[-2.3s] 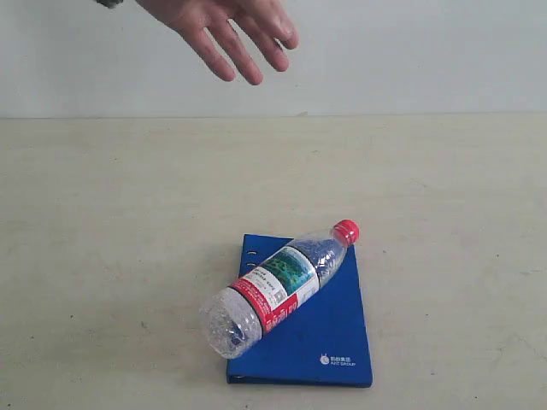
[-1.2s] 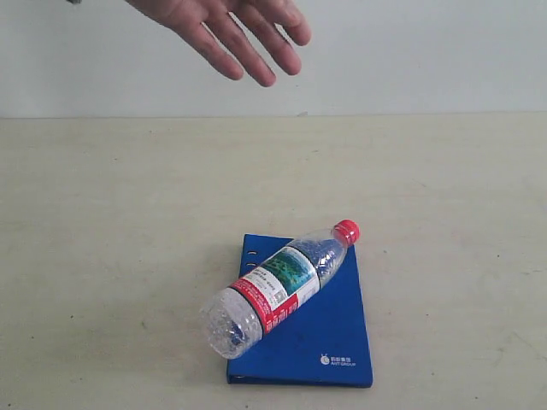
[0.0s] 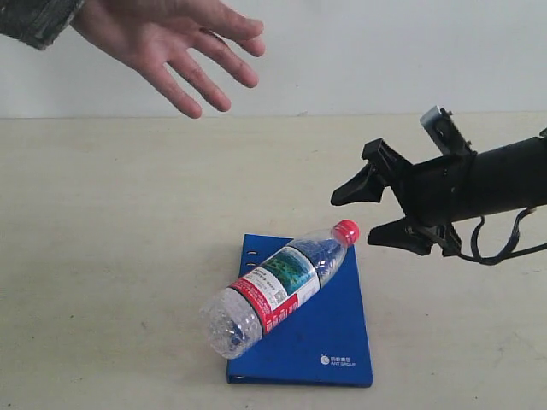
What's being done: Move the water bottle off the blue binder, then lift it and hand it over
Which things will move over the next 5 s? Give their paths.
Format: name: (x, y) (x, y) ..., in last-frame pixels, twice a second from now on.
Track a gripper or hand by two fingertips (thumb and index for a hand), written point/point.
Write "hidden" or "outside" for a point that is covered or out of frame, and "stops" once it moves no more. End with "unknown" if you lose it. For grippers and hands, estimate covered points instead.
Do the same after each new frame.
clear water bottle with red cap: (279, 289) (279, 289) (267, 280) (263, 278) (266, 285) (268, 289) (268, 292) (270, 298) (274, 308) (277, 314) (278, 301)
blue ring binder: (299, 309) (299, 309) (294, 315) (291, 319) stops
right gripper: (332, 200)/(369, 238) (326, 199)/(363, 237) (323, 218)/(356, 241) (318, 228)/(350, 241) (318, 217)/(343, 212) (346, 226)/(352, 186) (392, 281)/(354, 262) (408, 294)/(358, 282) (411, 299)/(360, 288) (415, 312)/(367, 298) (419, 298)/(369, 278)
human hand: (260, 28)/(260, 52) (274, 38)/(270, 76) (256, 20)/(254, 55) (245, 8)/(245, 41) (242, 8)/(241, 40) (222, 13)/(219, 41) (202, 18)/(199, 42) (183, 30)/(179, 50) (200, 6)/(224, 37) (249, 29)/(249, 64) (230, 31)/(225, 63)

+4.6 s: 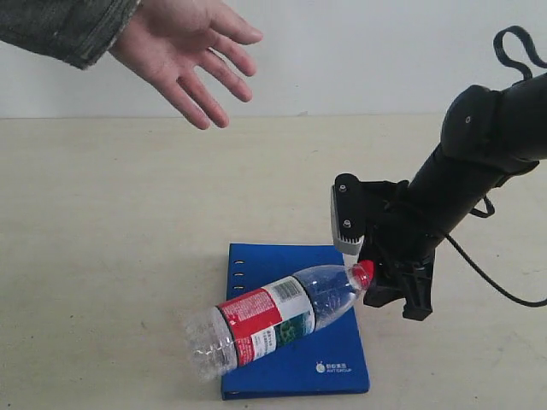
clear water bottle with red cap: (278, 315) (279, 297) (340, 245) (379, 203) (431, 182) (437, 166) (459, 168) (464, 166) (457, 161) (452, 160) (452, 160)
right gripper: (416, 315)/(368, 301) (419, 294)/(369, 272) (465, 256)/(434, 228) (484, 219)/(459, 188) (492, 178)/(476, 146) (467, 148)/(466, 117) (458, 138)/(476, 98) (454, 129)/(476, 89) outside (371, 352)/(402, 329) (373, 356)/(412, 357)
human hand: (260, 36)/(252, 72) (223, 30)/(218, 61) (230, 31)/(227, 62) (233, 31)/(230, 64) (240, 35)/(237, 68) (240, 34)/(237, 68) (243, 36)/(239, 71) (246, 40)/(243, 79) (246, 43)/(244, 83) (233, 31)/(232, 70) (226, 11)/(224, 51)

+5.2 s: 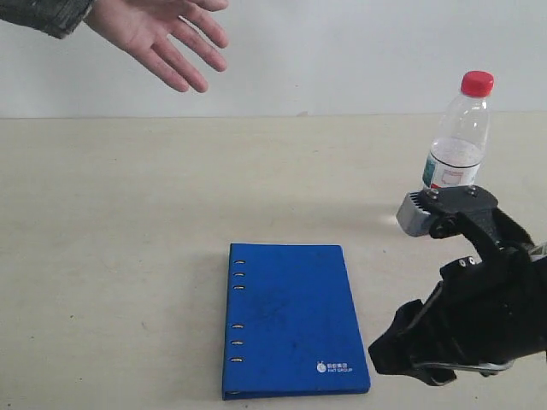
blue ring binder: (291, 319) (291, 319) (291, 319) (291, 319) (282, 319) (246, 321) (247, 322) (242, 324) (209, 307) (227, 314) (234, 317)
left gripper: outside (48, 325)/(33, 350) (117, 313)/(97, 336) (190, 298)/(166, 317) (211, 282)/(189, 300) (230, 280)/(215, 299) (233, 273)/(222, 294) (214, 285)/(194, 302) (172, 247)/(149, 264) (191, 259)/(175, 278) (190, 276)/(170, 294)
right gripper: (374, 359)/(419, 376) (354, 352)/(383, 363) (351, 332)/(382, 343) (350, 315)/(383, 326) (329, 313)/(354, 324) (290, 303)/(307, 317) (293, 299)/(312, 316) (310, 306)/(335, 323) (316, 314)/(343, 330) (309, 316)/(334, 332) (307, 318)/(332, 335)
human hand: (226, 3)/(225, 44) (227, 1)/(225, 43) (238, 1)/(237, 44) (255, 1)/(256, 40) (276, 0)/(286, 24) (268, 0)/(280, 36) (259, 0)/(269, 26) (253, 0)/(263, 31) (242, 0)/(251, 29) (239, 0)/(248, 26) (236, 0)/(245, 26)

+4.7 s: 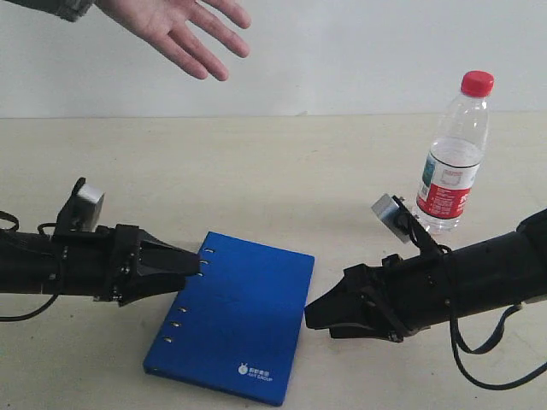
blue ring binder: (234, 317) (234, 317) (258, 322) (268, 325) (274, 325) (280, 327) (281, 329) (280, 328) (279, 337) (278, 343) (278, 337)
left gripper: (199, 264)/(185, 284) (185, 284)/(161, 302) (219, 300)/(201, 279) (218, 306)/(204, 267) (240, 292)/(212, 285) (276, 271)/(245, 289) (288, 264)/(265, 284) (263, 244)/(242, 266) (236, 263)/(213, 277) (236, 278)/(228, 282) (247, 264)/(227, 273)
right gripper: (306, 317)/(331, 333) (308, 319)/(332, 336) (303, 316)/(326, 334) (312, 320)/(337, 338) (318, 321)/(343, 343) (303, 330)/(334, 350) (298, 335)/(329, 348) (302, 346)/(329, 351) (305, 372)/(330, 370) (307, 378)/(332, 374) (309, 351)/(331, 350)
human hand: (238, 0)/(247, 25) (234, 0)/(244, 26) (234, 0)/(244, 31) (234, 0)/(244, 33) (235, 0)/(245, 34) (240, 0)/(252, 28) (241, 0)/(253, 21) (236, 0)/(249, 11) (232, 0)/(245, 0) (235, 0)/(249, 0) (241, 0)/(256, 0)

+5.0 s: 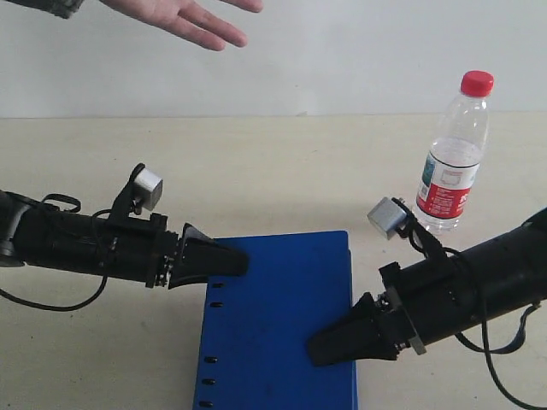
blue ring binder: (278, 337) (293, 353) (287, 354) (282, 355) (276, 356) (274, 362) (278, 368) (265, 333) (239, 273) (181, 165) (148, 148)
left gripper: (247, 264)/(227, 273) (263, 269)/(244, 274) (251, 278)/(233, 275) (238, 286)/(223, 275) (227, 295)/(214, 277) (232, 303)/(225, 280) (254, 343)/(234, 298) (236, 346)/(231, 290) (189, 311)/(226, 258) (158, 235)/(178, 167) (182, 239)/(158, 155)
right gripper: (309, 351)/(331, 350) (327, 366)/(349, 361) (345, 362)/(366, 353) (363, 358)/(384, 344) (376, 352)/(397, 335) (374, 361)/(396, 335) (371, 363)/(389, 331) (377, 353)/(395, 327) (391, 344)/(411, 327) (482, 231)/(492, 211) outside
human hand: (241, 0)/(256, 0) (259, 0)/(275, 0) (257, 0)/(274, 0) (255, 0)/(272, 0) (253, 0)/(270, 0) (254, 0)/(272, 0) (255, 0)/(274, 0) (257, 0)/(271, 0) (260, 0)/(266, 0) (263, 8)/(247, 32) (238, 56)/(204, 48)

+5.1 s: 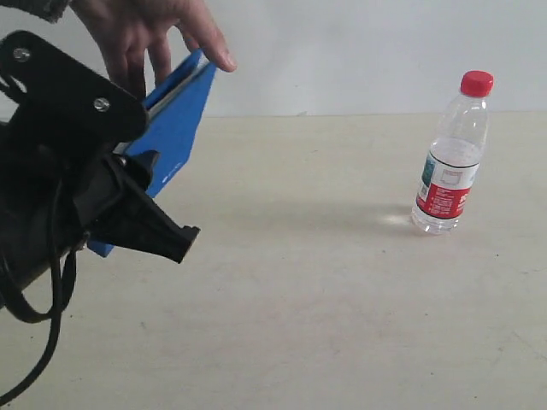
blue ring binder: (143, 149) (143, 100) (159, 83) (218, 59) (225, 65) (240, 87) (244, 98) (237, 93) (225, 97) (212, 99) (204, 102)
left gripper: (190, 244)/(156, 157) (215, 176)/(157, 80) (233, 202)/(189, 98) (294, 335)/(299, 219) (245, 338)/(198, 195) (153, 282)/(107, 198) outside outside outside outside outside
human hand: (232, 67)/(195, 50) (187, 36)/(228, 49) (195, 16)/(244, 27) (225, 0)/(247, 0) (218, 0)/(224, 0) (207, 0)/(195, 6) (208, 3)/(191, 5) (212, 5)/(200, 1) (205, 18)/(206, 2) (195, 26)/(208, 4) (193, 29)/(220, 6)

